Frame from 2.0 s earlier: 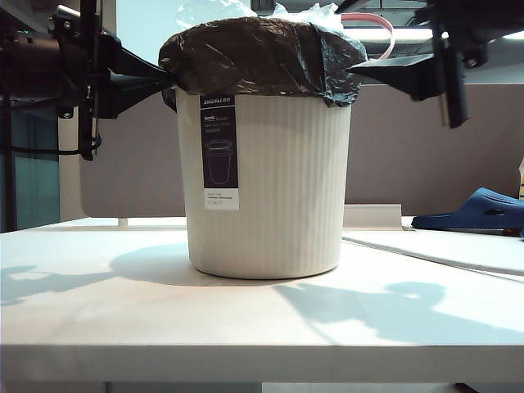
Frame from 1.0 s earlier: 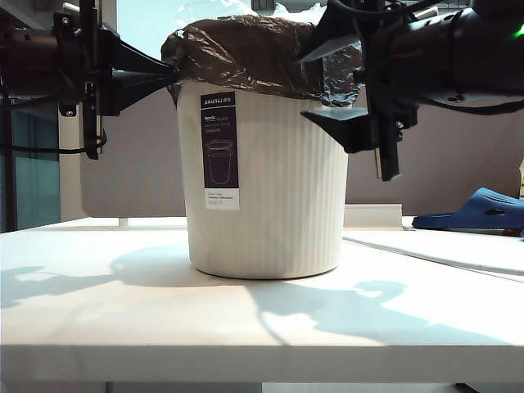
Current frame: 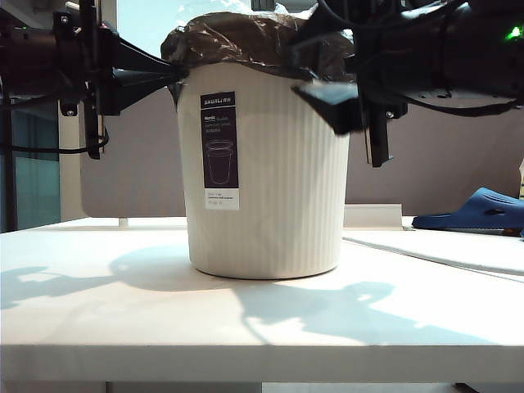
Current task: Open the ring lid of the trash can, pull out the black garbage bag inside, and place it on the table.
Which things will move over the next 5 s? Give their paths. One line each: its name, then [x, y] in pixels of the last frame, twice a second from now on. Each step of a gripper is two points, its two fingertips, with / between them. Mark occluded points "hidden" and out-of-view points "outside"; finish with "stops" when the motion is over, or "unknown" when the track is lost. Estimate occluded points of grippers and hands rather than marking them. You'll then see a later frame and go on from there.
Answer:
black garbage bag: [264, 64] [264, 63] [261, 53] [258, 47] [258, 44] [260, 41] [259, 37] [248, 31] [241, 37] stops
cream ribbed trash can: [264, 152] [264, 152] [264, 152] [265, 151] [265, 149] [264, 147] [258, 141] [246, 134] [246, 146] stops
robot's left gripper: [184, 75]/[185, 72] [186, 74]/[187, 71] [186, 60]/[187, 57] [187, 40]/[187, 37] [184, 41]/[184, 37] [184, 35]/outside [181, 31]/outside [164, 45]/[157, 9] [150, 64]/[143, 30] [122, 25]/outside [114, 4]/outside
robot's right gripper: [287, 44]/[293, 87] [293, 55]/[297, 78] [292, 52]/[292, 55] [287, 10]/[288, 13] outside outside outside outside outside outside outside

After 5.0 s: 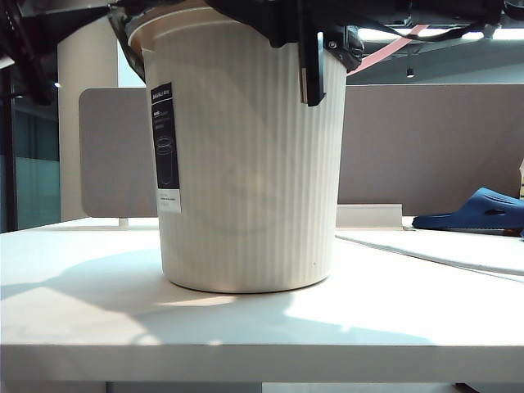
black garbage bag: [239, 36] [239, 36] [238, 36] [236, 36] [235, 34] [233, 29] [230, 25] stops
cream ribbed trash can: [246, 147] [245, 146] [244, 146] [241, 145] [240, 144] [236, 140] [227, 135] [221, 143] stops
robot's left gripper: [114, 7]/outside [125, 2]/outside [127, 38]/outside [125, 25]/[123, 16] [120, 1]/outside outside outside outside outside outside outside

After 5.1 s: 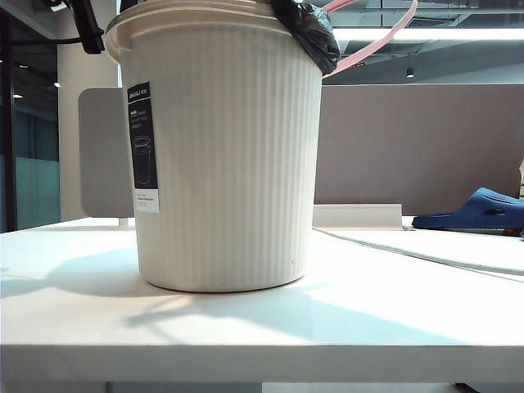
black garbage bag: [229, 26] [231, 26] [236, 25] [237, 25] [237, 25] [237, 25] [237, 25] [237, 25] [239, 25] stops
cream ribbed trash can: [222, 141] [223, 140] [233, 138] [236, 138] [236, 138] [236, 138] [236, 138] [236, 138] [237, 137] stops

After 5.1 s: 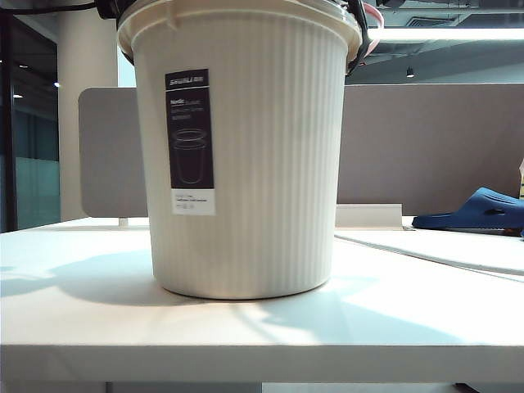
black garbage bag: [243, 25] [247, 16] [247, 8] hidden hidden hidden hidden [229, 4] [215, 4] [201, 4] [188, 4]
cream ribbed trash can: [241, 136] [247, 134] [250, 132] [255, 120] [250, 135] stops

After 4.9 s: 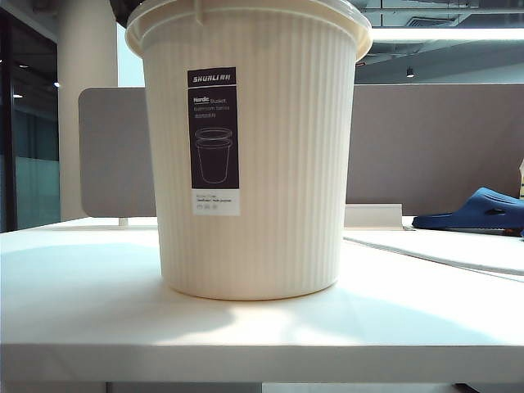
black garbage bag: [188, 4] [183, 4] [166, 4] [143, 4] [120, 5] [94, 7] [86, 8] [69, 13] [60, 19] [57, 17] [21, 30]

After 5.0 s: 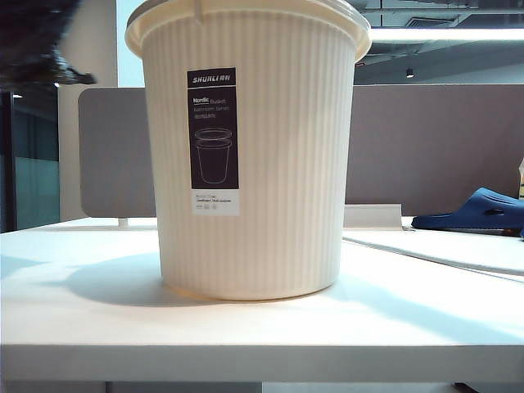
black garbage bag: [20, 29] [45, 59] [56, 82] [66, 117] [73, 141] [79, 156] [79, 162] stops

